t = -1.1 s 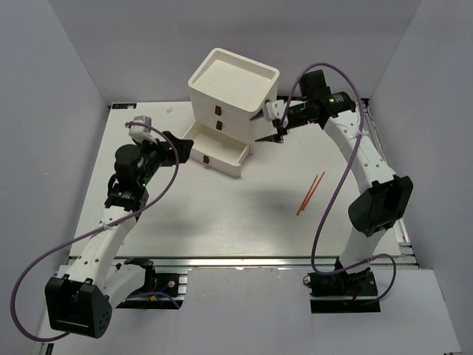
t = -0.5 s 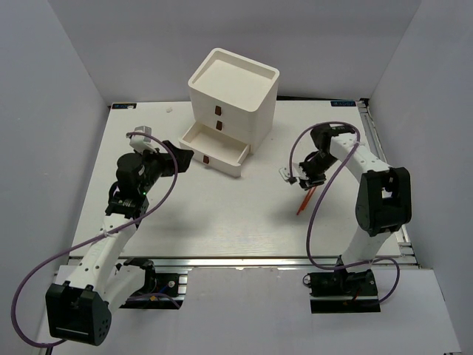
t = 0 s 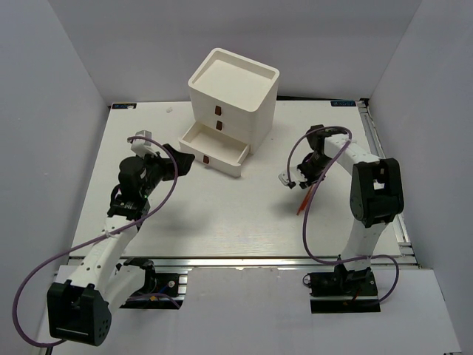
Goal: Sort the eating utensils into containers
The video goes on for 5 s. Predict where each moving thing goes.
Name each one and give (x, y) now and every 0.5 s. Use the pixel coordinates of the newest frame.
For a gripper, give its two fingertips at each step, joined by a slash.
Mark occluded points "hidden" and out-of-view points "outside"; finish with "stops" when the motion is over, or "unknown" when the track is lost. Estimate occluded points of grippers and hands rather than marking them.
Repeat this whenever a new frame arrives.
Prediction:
orange chopstick: (307, 195) (307, 195) (295, 189) (282, 184) (260, 167) (229, 136) (221, 138) (220, 153) stops
orange chopstick: (313, 191) (313, 191) (316, 193) (318, 196) (320, 197) (320, 197) (320, 197) (320, 197) (320, 197) (320, 197) (299, 187)
robot's left gripper: (174, 159)/(192, 155) (175, 159)/(192, 155) (174, 160)/(192, 156) (174, 163)/(192, 158) (173, 164)/(191, 159) (171, 162)/(189, 157) (171, 162)/(189, 157) (168, 164)/(187, 159) (169, 168)/(187, 162) stops
robot's right gripper: (308, 187)/(304, 182) (310, 194)/(306, 189) (308, 195)/(304, 190) (303, 191)/(303, 191) (261, 171)/(261, 171) (224, 131)/(224, 131) (225, 136)/(229, 132) (232, 136)/(236, 125) (305, 200)/(313, 184) (311, 200)/(314, 193) (307, 193)/(307, 193)

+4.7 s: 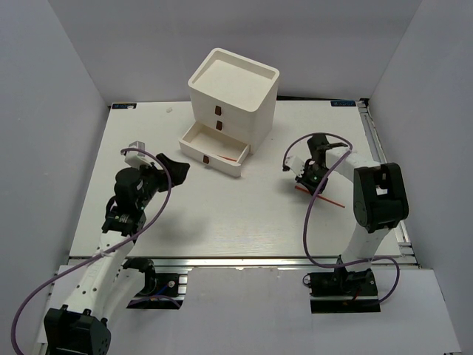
orange chopstick: (320, 197) (282, 179) (218, 143) (220, 143) (223, 141) (228, 138) (228, 138) (228, 137) hidden hidden hidden
white drawer with brown handle: (215, 148) (215, 148) (215, 148) (215, 148) (215, 148) (215, 148) (216, 147) (226, 134) (228, 131) stops
robot's left gripper: (169, 170)/(187, 164) (170, 171)/(188, 165) (171, 172)/(188, 165) (170, 172)/(188, 166) (179, 173)/(191, 167) (195, 172)/(195, 172) (207, 157)/(207, 157) (217, 136)/(217, 136) (208, 144)/(214, 138) (177, 126)/(193, 120) (165, 129)/(184, 127)
robot's right gripper: (313, 194)/(313, 194) (281, 179)/(281, 179) (211, 135)/(211, 135) (212, 133)/(213, 130) (209, 116)/(214, 104) (229, 100)/(233, 93) (234, 100)/(234, 100) (226, 119)/(226, 119) (229, 110)/(230, 110) (250, 113)/(261, 95) (286, 122)/(304, 114)

